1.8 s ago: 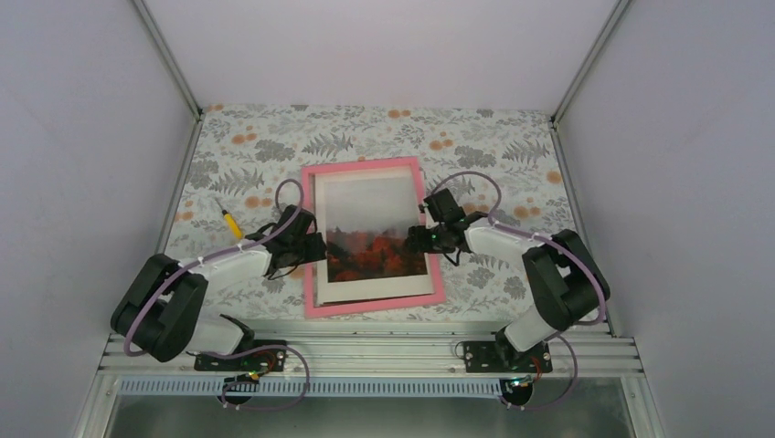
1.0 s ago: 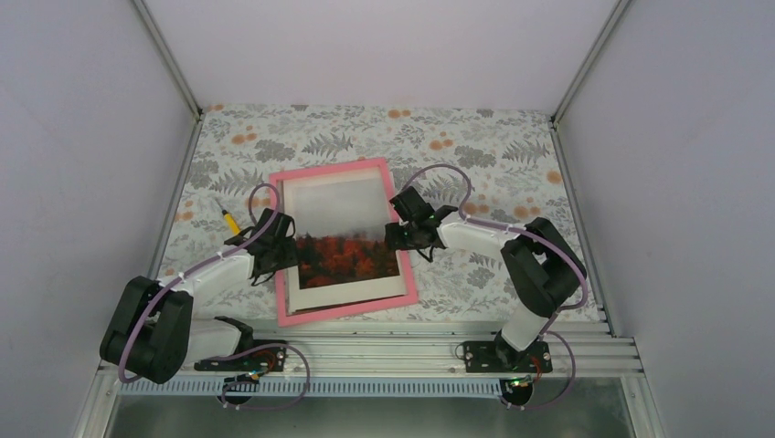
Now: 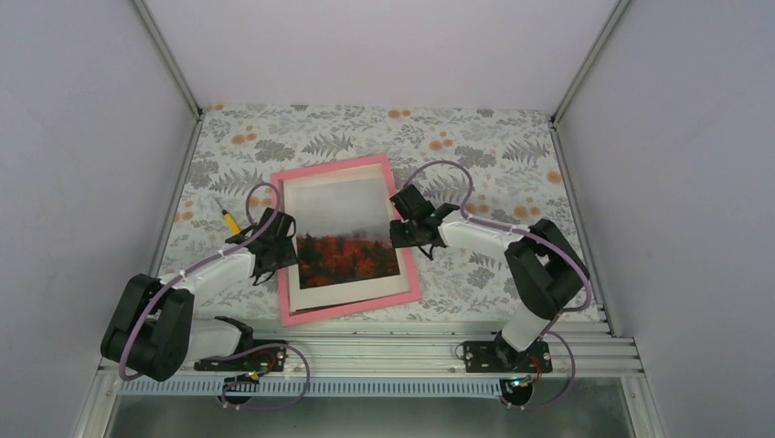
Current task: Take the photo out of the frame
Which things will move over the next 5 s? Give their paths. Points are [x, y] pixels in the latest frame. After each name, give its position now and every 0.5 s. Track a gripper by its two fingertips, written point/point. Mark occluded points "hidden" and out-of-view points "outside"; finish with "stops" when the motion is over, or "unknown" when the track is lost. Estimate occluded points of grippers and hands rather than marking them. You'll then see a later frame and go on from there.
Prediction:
pink picture frame: [340, 237] [339, 236] [340, 234] [356, 223] [390, 209] [427, 205] [444, 195] [470, 182] [486, 174] stops
robot's left gripper: [270, 258]/[289, 253] [270, 257]/[286, 252] [272, 251]/[282, 248] [285, 238]/[294, 236] [331, 216]/[339, 215] [369, 212]/[377, 211] [387, 206]/[395, 204] [395, 212]/[409, 209] [385, 214]/[402, 211] [350, 217]/[372, 213] [302, 242]/[329, 233]
robot's right gripper: [398, 235]/[401, 235] [399, 236]/[403, 236] [397, 232]/[400, 232] [412, 223]/[416, 223] [456, 210]/[459, 211] [486, 211]/[489, 212] [500, 206]/[503, 206] [533, 196]/[536, 197] [524, 194]/[544, 198] [461, 168]/[489, 171] [414, 176]/[442, 176]

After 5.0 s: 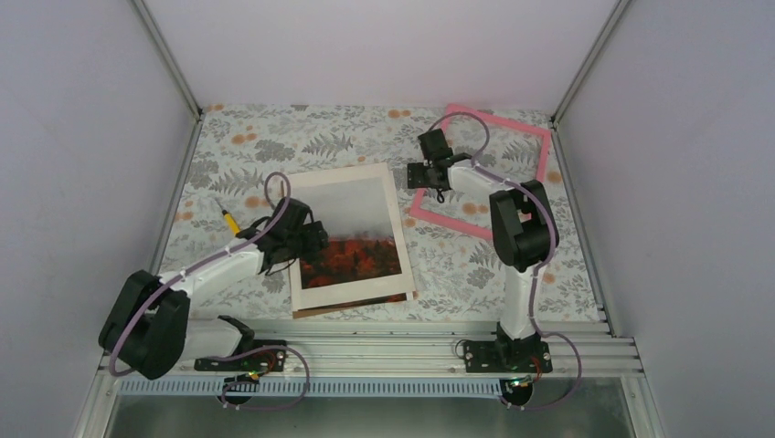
autumn forest photo: [344, 237] [344, 237] [344, 237] [344, 237] [344, 237] [348, 222] [350, 215] stops
cream mat border: [344, 235] [344, 235] [344, 235] [344, 235] [344, 235] [347, 220] stops
brown backing board: [344, 241] [344, 241] [344, 241] [344, 241] [344, 241] [347, 225] [349, 219] stops
robot's left gripper: [299, 244]/[327, 235] [279, 255]/[310, 242] [273, 264]/[305, 249] [278, 265]/[309, 251] [284, 262]/[314, 248] [291, 245]/[321, 231] [283, 242]/[314, 228] [278, 251]/[306, 235] stops
robot's right gripper: [414, 177]/[442, 177] [427, 202]/[456, 202] [409, 222]/[443, 213] [368, 286]/[393, 258] [357, 312]/[375, 279] [344, 291]/[365, 261] [346, 287]/[367, 256] [326, 282]/[347, 251] [324, 284]/[343, 253] [319, 275]/[340, 245] [320, 276]/[341, 246]

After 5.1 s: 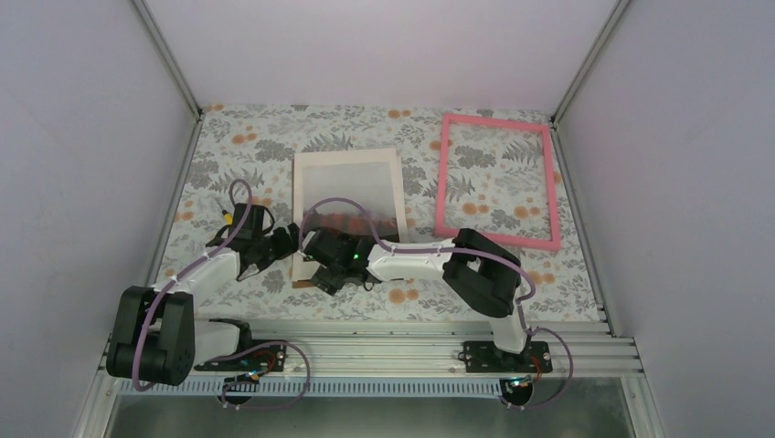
cream mat border: [349, 214] [349, 214] [349, 214] [349, 214] [352, 207] [357, 196] stops
robot's left gripper: [279, 253]/[307, 238] [280, 253]/[308, 238] [280, 254]/[308, 238] [281, 254]/[308, 238] [281, 256]/[309, 240] [282, 259]/[309, 243] [288, 270]/[306, 258] [293, 275]/[307, 265] [296, 271]/[308, 261] stops
robot's right gripper: [320, 277]/[340, 246] [321, 275]/[341, 245] [324, 272]/[343, 241] [327, 278]/[345, 245] [335, 267]/[354, 236] [350, 255]/[372, 227] [354, 258]/[377, 230] [354, 258]/[378, 231] [354, 259]/[378, 232] [346, 261]/[369, 233] [319, 258]/[341, 229]

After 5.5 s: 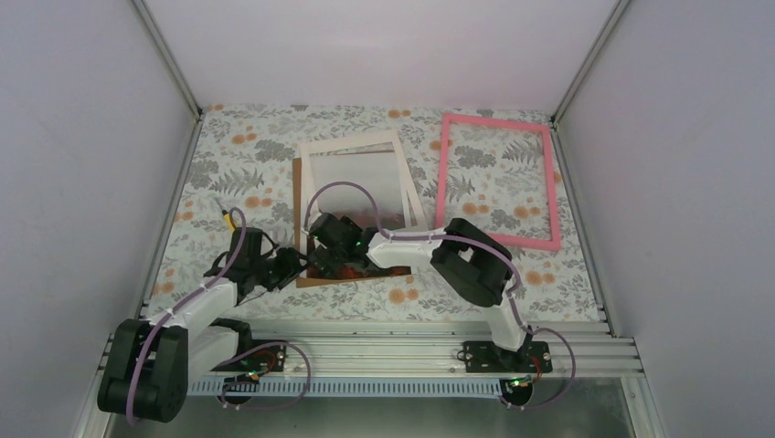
autumn forest photo: [354, 214] [354, 214] [354, 214] [354, 214] [354, 214] [354, 214] [351, 216] [342, 222] [328, 232] [299, 228] [257, 207]
robot's left gripper: [301, 270]/[312, 261] [301, 269]/[312, 260] [303, 269]/[313, 259] [307, 260]/[317, 251] [306, 237]/[315, 229] [308, 222]/[313, 218] [308, 217]/[308, 217] [295, 224]/[295, 224] [283, 233]/[283, 233] [258, 218]/[258, 218] [232, 199]/[232, 199]
robot's right gripper: [317, 255]/[340, 228] [328, 253]/[352, 227] [335, 254]/[360, 229] [346, 258]/[372, 233] [355, 257]/[382, 233] [363, 256]/[392, 232] [372, 245]/[402, 225] [385, 223]/[417, 208] [384, 221]/[416, 209] [388, 214]/[420, 205] [394, 215]/[427, 207]

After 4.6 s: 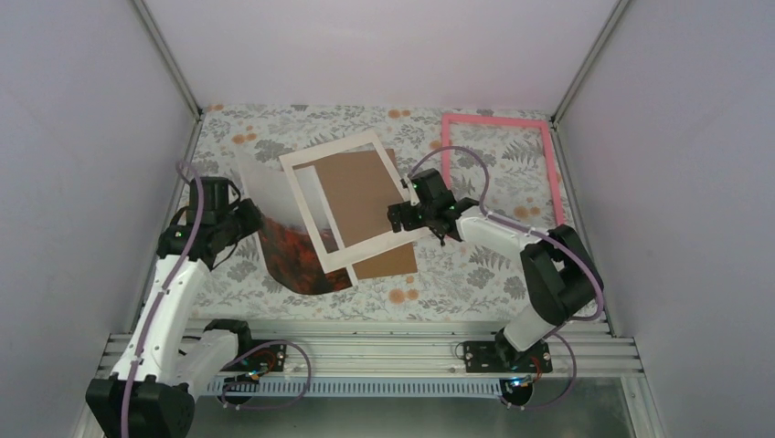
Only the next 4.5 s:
autumn forest photo: [294, 226] [252, 204] [243, 184] [301, 165] [337, 172] [348, 211] stops
robot's left gripper: [254, 215]/[255, 215] [226, 194]/[227, 193] [234, 158]/[234, 157] [288, 132]/[289, 132] [308, 165]/[308, 165] [304, 202]/[305, 202] [307, 213]/[307, 212] [290, 217]/[301, 209] [243, 202]/[276, 187] [197, 206]/[236, 192]
robot's right gripper: [389, 215]/[421, 207] [396, 215]/[429, 208] [408, 218]/[443, 212] [420, 218]/[456, 213] [422, 219]/[458, 214] [420, 221]/[455, 216] [420, 222]/[455, 217] [427, 219]/[462, 218] [478, 187]/[513, 199] [506, 181]/[546, 189]

